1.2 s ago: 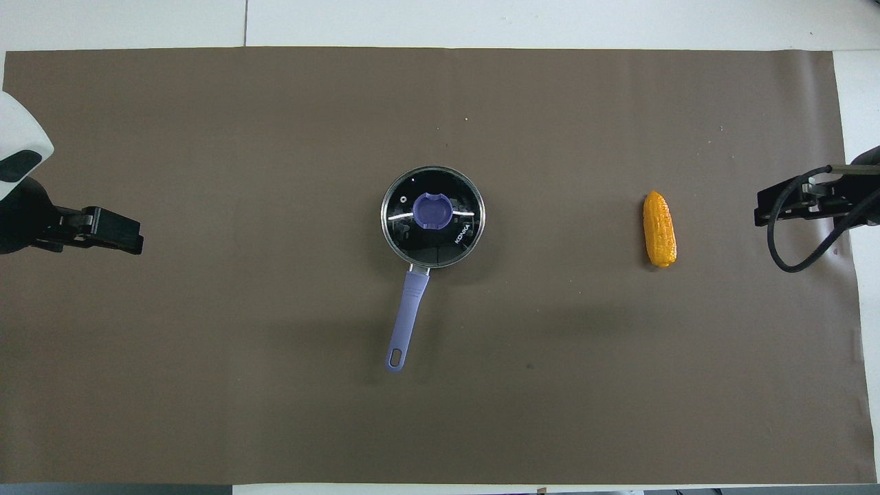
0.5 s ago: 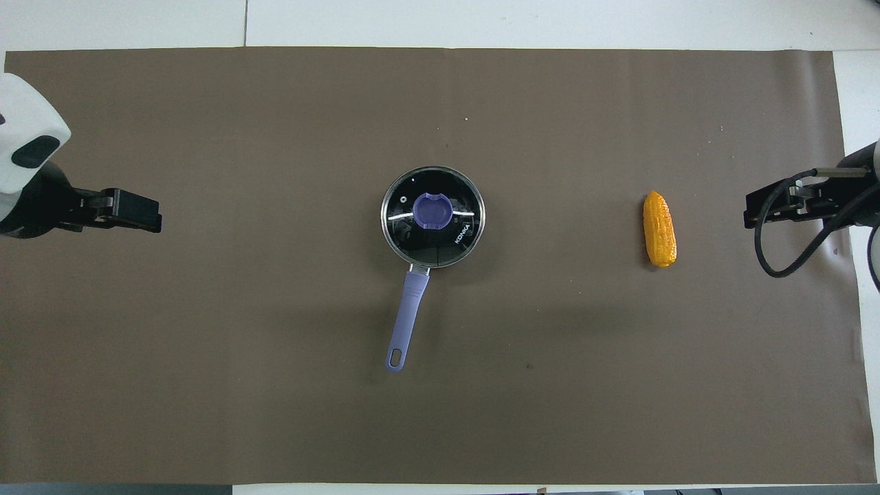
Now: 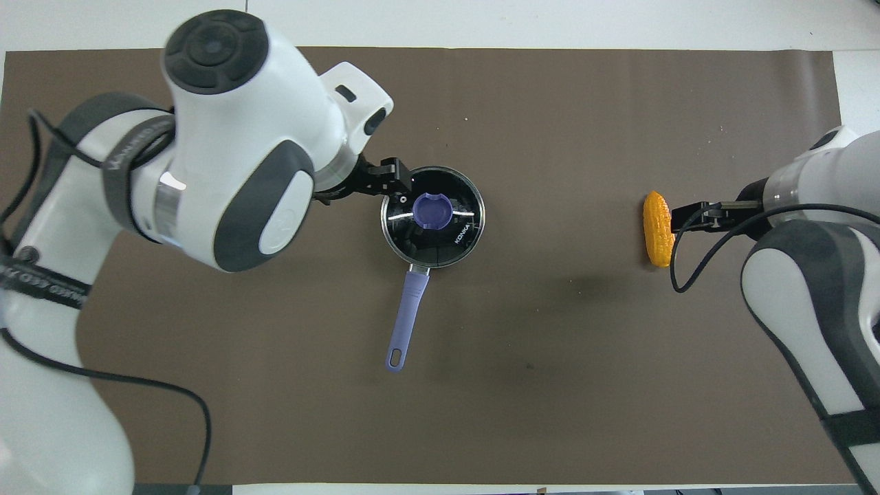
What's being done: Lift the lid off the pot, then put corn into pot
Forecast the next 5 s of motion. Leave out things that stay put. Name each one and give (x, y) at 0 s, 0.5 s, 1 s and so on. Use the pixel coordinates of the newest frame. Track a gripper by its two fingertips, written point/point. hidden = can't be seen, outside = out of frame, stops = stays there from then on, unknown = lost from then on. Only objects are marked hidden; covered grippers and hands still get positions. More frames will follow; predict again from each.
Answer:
glass lid with purple knob: (433, 216) (433, 216) (433, 216) (433, 216) (433, 216) (433, 216) (432, 218) (380, 203) (245, 180) (158, 206) (152, 231)
yellow corn cob: (660, 230) (660, 230) (660, 230) (657, 224) (641, 206) (615, 189) (608, 184) (577, 183) (484, 201) (430, 219) (432, 221)
robot's left gripper: (390, 192)/(328, 196) (459, 207)/(402, 203) (458, 207)/(403, 202) (455, 207)/(401, 201) (454, 207)/(401, 201) (450, 210)/(413, 205) (449, 211)/(412, 206) (418, 199)/(376, 197) (256, 158)/(212, 160) (147, 199)/(109, 201) (158, 221)/(123, 223)
robot's right gripper: (732, 228)/(675, 226) (686, 249)/(638, 247) (672, 251)/(632, 250) (663, 252)/(642, 252) (651, 232)/(627, 232) (631, 212)/(605, 212) (621, 212)/(596, 212) (607, 208)/(582, 208) (484, 224)/(459, 223) (437, 229)/(415, 228) (441, 235)/(418, 233)

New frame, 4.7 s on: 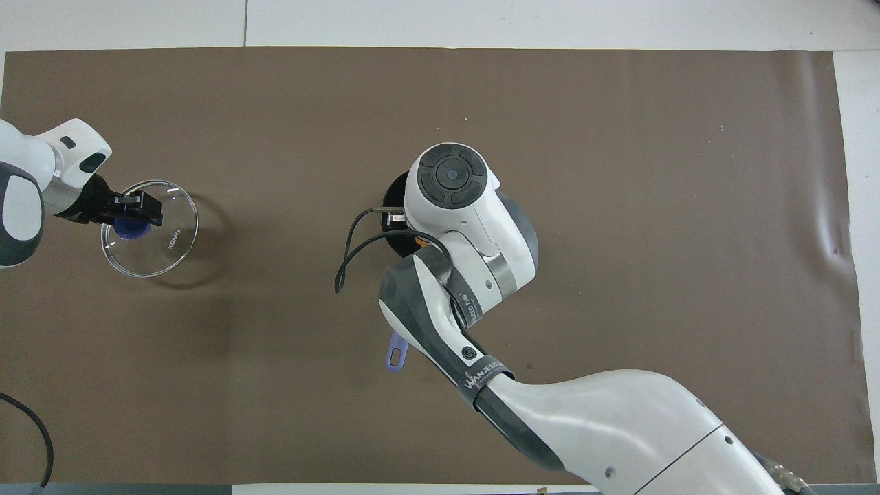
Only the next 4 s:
glass lid with purple knob: (149, 230) (156, 232) (164, 235) stops
robot's left gripper: (155, 218)/(119, 221) (162, 221)/(127, 222) (170, 226)/(136, 225) (172, 226)/(138, 226) (175, 224)/(127, 223) (153, 190)/(96, 187) (109, 207)/(37, 206) (124, 234)/(53, 234) (107, 233)/(31, 233)
robot's right gripper: (439, 231)/(416, 230) (442, 235)/(419, 233) (455, 232)/(414, 227) (536, 174)/(480, 170) (732, 137)/(659, 140) (820, 181)/(745, 184) (824, 197)/(748, 200) (829, 209)/(754, 211) (843, 212)/(767, 211)

